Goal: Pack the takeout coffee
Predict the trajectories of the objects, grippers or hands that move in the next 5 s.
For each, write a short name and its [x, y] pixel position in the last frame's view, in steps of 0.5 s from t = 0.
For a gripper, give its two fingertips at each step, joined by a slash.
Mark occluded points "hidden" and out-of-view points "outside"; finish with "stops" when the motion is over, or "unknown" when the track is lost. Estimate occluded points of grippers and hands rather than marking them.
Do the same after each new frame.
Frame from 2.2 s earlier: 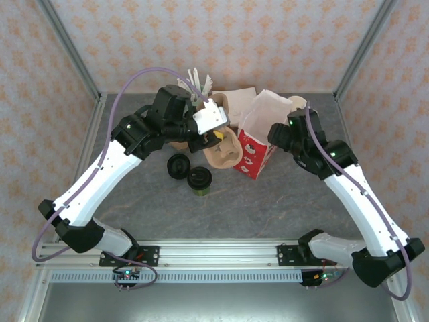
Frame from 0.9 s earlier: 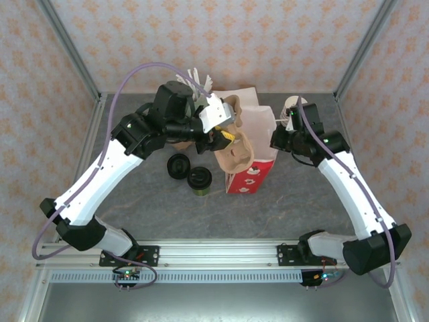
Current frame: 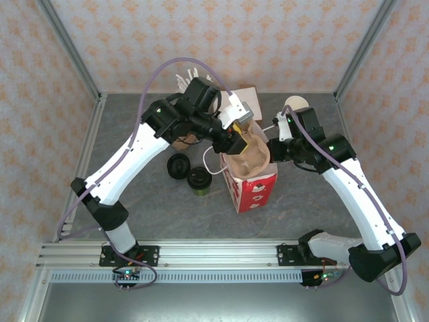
brown pulp cup carrier: [244, 150] [243, 152] [243, 155] [243, 158] [240, 156] [241, 158] [244, 155] [246, 152] [249, 152] [247, 151] [244, 151]
robot's left gripper: [244, 138]/[248, 146] [246, 149]/[250, 155] [240, 150]/[245, 156] [238, 150]/[243, 156] [235, 148]/[240, 153] [236, 151]/[242, 157] [238, 148]/[245, 153] [239, 144]/[246, 149] [242, 143]/[250, 148] [238, 141]/[246, 146] [237, 139]/[244, 145]
robot's right gripper: [268, 149]/[269, 149] [268, 150]/[268, 150] [264, 153]/[265, 153] [263, 154]/[264, 154] [262, 157]/[262, 157] [259, 158]/[260, 158] [255, 151]/[270, 151] [264, 141]/[283, 145] [263, 142]/[280, 147] [263, 145]/[272, 148] [267, 152]/[275, 154]

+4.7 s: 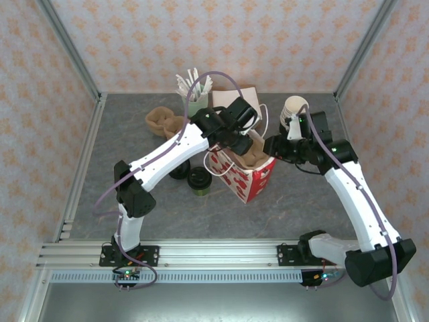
robot's left gripper: [237, 140]/[245, 145] [237, 139]/[244, 145] [236, 139]/[244, 145] [235, 138]/[243, 144] [235, 138]/[243, 144] [235, 138]/[243, 143] [235, 137]/[243, 143] [236, 140]/[243, 146] [240, 142]/[246, 149] [245, 146]/[251, 153] [246, 145]/[251, 153]
robot's right gripper: [264, 148]/[273, 151] [269, 155]/[277, 157] [267, 162]/[271, 164] [266, 160]/[267, 161] [265, 157]/[268, 160] [267, 157]/[267, 157] [268, 161]/[268, 161] [265, 158]/[271, 163] [271, 136]/[282, 140] [267, 138]/[279, 141] [267, 144]/[275, 146]

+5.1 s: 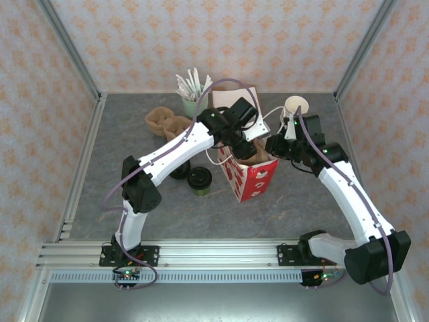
brown pulp cup carrier: [249, 152] [247, 156] [247, 158] [246, 160] stops
robot's left gripper: [246, 144]/[251, 152] [246, 148]/[250, 156] [246, 149]/[249, 157] [243, 151]/[247, 159] [245, 152]/[249, 160] [244, 149]/[250, 163] [247, 137]/[255, 153] [236, 108]/[251, 122] [183, 119]/[205, 128] [172, 152]/[196, 157] [181, 165]/[204, 169]
robot's right gripper: [267, 145]/[272, 146] [264, 148]/[266, 149] [268, 150]/[270, 151] [269, 154]/[272, 154] [268, 154]/[271, 155] [269, 154]/[271, 155] [269, 154]/[271, 155] [267, 150]/[278, 154] [274, 137]/[291, 142] [271, 142]/[289, 146] [268, 143]/[285, 147]

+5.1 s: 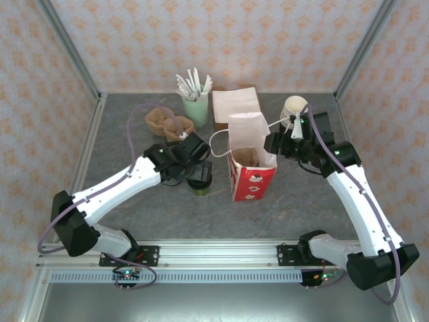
red and white paper bag: [251, 158] [251, 158] [251, 158] [251, 158] [251, 158] [251, 158] [251, 158] [251, 157] [239, 154] [222, 152] [215, 154]
brown pulp cup carrier: [246, 164] [246, 164] [246, 164] [246, 164] [246, 164] [246, 164] [246, 164] [246, 163] [236, 161] [224, 159] [215, 161]
green coffee cup with black lid: [200, 181] [200, 181] [199, 182] [199, 182] [200, 182] [200, 182] [196, 178] [186, 167] [178, 152] [182, 140] [197, 134]
robot's left gripper: [181, 166]/[205, 170] [187, 172]/[209, 175] [188, 175]/[208, 177] [187, 178]/[209, 180] [188, 179]/[209, 181] [190, 179]/[207, 180] [189, 178]/[205, 179] [177, 165]/[195, 165] [160, 148]/[180, 148] [163, 138]/[184, 138] [180, 130]/[200, 133]
robot's right gripper: [268, 143]/[285, 147] [265, 142]/[282, 146] [265, 140]/[282, 143] [264, 140]/[281, 144] [264, 140]/[282, 144] [264, 140]/[282, 144] [264, 143]/[280, 147] [263, 145]/[273, 149] [249, 144]/[252, 145] [236, 140]/[239, 141] [226, 141]/[231, 144]

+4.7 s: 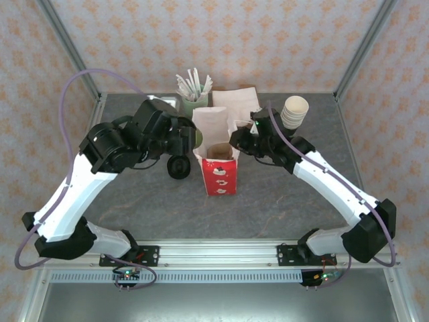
red and white paper bag: [217, 152] [213, 156] [213, 158] [214, 158] [213, 158] [212, 158] [211, 160] [204, 165] stops
brown pulp cup carrier: [220, 159] [212, 162] [212, 162] [214, 162] [214, 162] [214, 162] [212, 164] [207, 170] stops
green coffee cup with black lid: [187, 135] [203, 133] [210, 133] [215, 128] [214, 130] [213, 135] [214, 143] [210, 149] [208, 150] [208, 151] [206, 153]
robot's left gripper: [169, 134]/[190, 135] [186, 130]/[206, 132] [199, 129]/[217, 131] [204, 123]/[222, 123] [200, 125]/[217, 124] [202, 131]/[219, 130] [203, 136]/[220, 135] [198, 142]/[214, 142] [197, 140]/[214, 141] [198, 140]/[215, 140] [196, 146]/[212, 147]
robot's right gripper: [231, 139]/[234, 141] [224, 141]/[235, 147] [247, 118]/[259, 125] [231, 104]/[243, 111] [227, 108]/[239, 115] [225, 118]/[234, 123] [227, 125]/[231, 127] [232, 139]/[235, 140] [228, 118]/[238, 122] [223, 118]/[232, 120] [215, 121]/[221, 122]

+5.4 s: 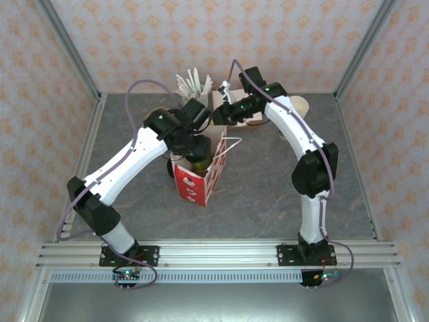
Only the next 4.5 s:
red and white paper bag: [198, 166] [188, 179] stops
brown pulp cup carrier: [200, 173] [192, 187] stops
green coffee cup with black lid: [198, 157] [192, 167] [193, 168] [194, 168] [194, 169] [194, 170] [196, 170] stops
robot's left gripper: [188, 150]/[204, 151] [179, 160]/[196, 161] [179, 164]/[196, 166] [181, 165]/[197, 166] [182, 161]/[198, 164] [183, 160]/[199, 164] [185, 160]/[201, 164] [189, 161]/[204, 166] stops
robot's right gripper: [209, 124]/[212, 124] [197, 140]/[199, 140] [196, 143]/[201, 142] [200, 133]/[207, 133] [200, 134]/[207, 134] [200, 134]/[207, 134] [200, 134]/[207, 134] [201, 130]/[209, 130] stops

